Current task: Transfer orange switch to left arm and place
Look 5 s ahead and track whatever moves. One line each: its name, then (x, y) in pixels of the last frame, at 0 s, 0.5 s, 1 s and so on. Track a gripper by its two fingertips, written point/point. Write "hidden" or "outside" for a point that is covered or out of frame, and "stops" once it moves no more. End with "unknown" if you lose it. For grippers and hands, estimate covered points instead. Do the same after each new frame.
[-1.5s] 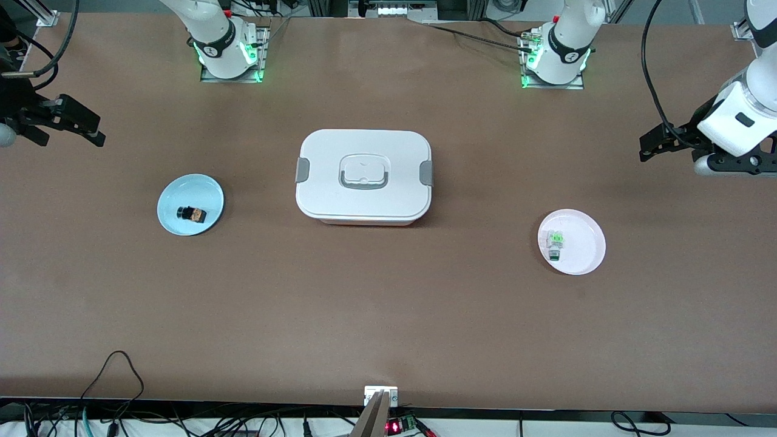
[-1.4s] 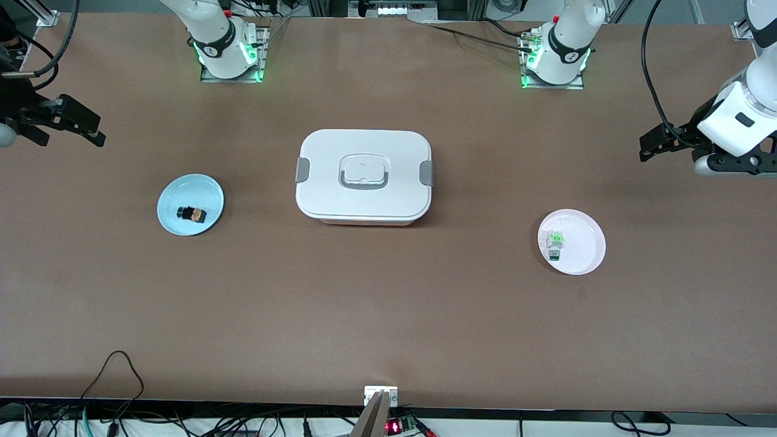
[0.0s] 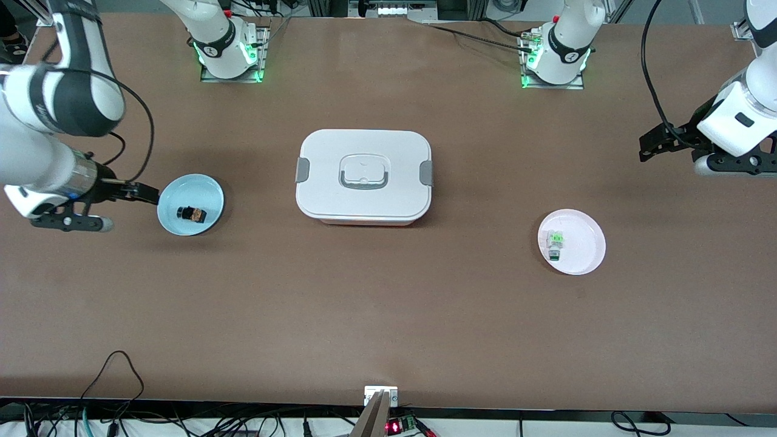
orange and black switch: (192, 215) (192, 215) (192, 215) (193, 215) (194, 216) (192, 218) (204, 221) (233, 218) (296, 195) (356, 155) (398, 119)
robot's left gripper: (642, 158)/(690, 158) (641, 159)/(690, 160) (641, 159)/(689, 160) (641, 159)/(689, 160) (641, 159)/(689, 160) (640, 159)/(689, 160) (640, 160)/(688, 160) (639, 159)/(687, 159) (619, 141)/(664, 143) (562, 131)/(587, 140) (559, 129)/(556, 138)
robot's right gripper: (117, 197)/(155, 201) (156, 213)/(189, 214) (167, 215)/(198, 216) (172, 215)/(202, 215) (177, 215)/(202, 216) (177, 220)/(200, 220) (174, 235)/(200, 229) (215, 230)/(242, 219) (288, 207)/(314, 189) (353, 172)/(374, 144) (406, 129)/(423, 93)

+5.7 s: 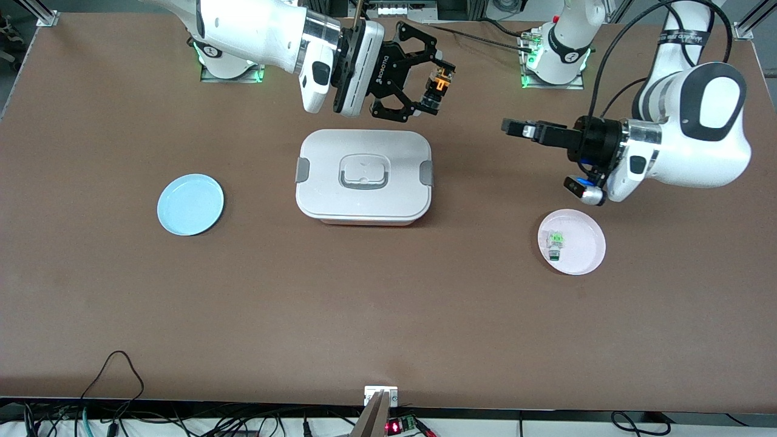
orange and black switch: (437, 91) (436, 91) (441, 86) (443, 88) (445, 89) (446, 89) (447, 89) (447, 87) (454, 87) (481, 112) (515, 166)
robot's left gripper: (506, 128)/(501, 125) (474, 104)/(471, 100) (462, 99)/(458, 93) (443, 94)/(442, 88) (451, 90)/(450, 87) (450, 89)/(449, 85) (446, 85)/(445, 82) (446, 85)/(445, 82) (448, 85)/(447, 83) (480, 106)/(481, 106) (509, 165)/(517, 166)
robot's right gripper: (437, 109)/(453, 70) (436, 110)/(452, 71) (440, 106)/(456, 67) (447, 106)/(464, 66) (446, 107)/(463, 67) (446, 107)/(463, 67) (447, 108)/(464, 68) (447, 108)/(464, 67) (441, 112)/(463, 59) (430, 125)/(452, 73) (364, 187)/(387, 149)

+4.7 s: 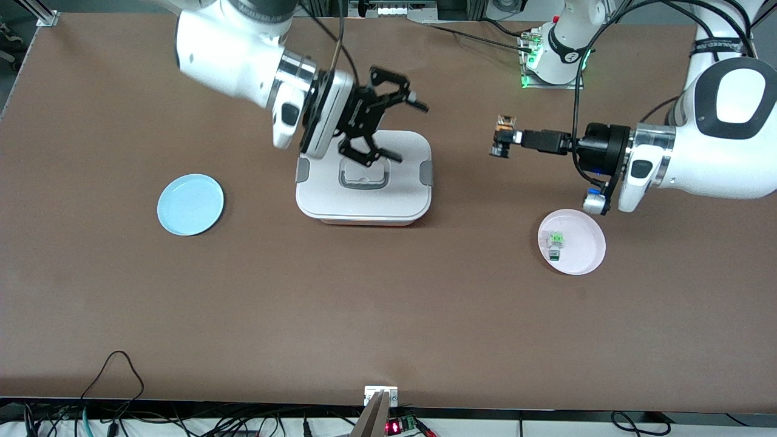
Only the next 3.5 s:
orange and black switch: (503, 136) (531, 191) (566, 231) (586, 248) (577, 245) stops
robot's left gripper: (497, 134)/(502, 135) (524, 195)/(535, 196) (560, 230)/(576, 231) (581, 249)/(596, 250) (572, 243)/(586, 244) (568, 244)/(600, 245) (599, 235)/(640, 237) (630, 213)/(677, 213)
robot's right gripper: (403, 156)/(427, 110) (314, 208)/(336, 175) (232, 212)/(259, 185) (185, 194)/(222, 179) (141, 186)/(183, 179) (105, 172)/(150, 171) (96, 168)/(142, 167) (84, 163)/(131, 163)

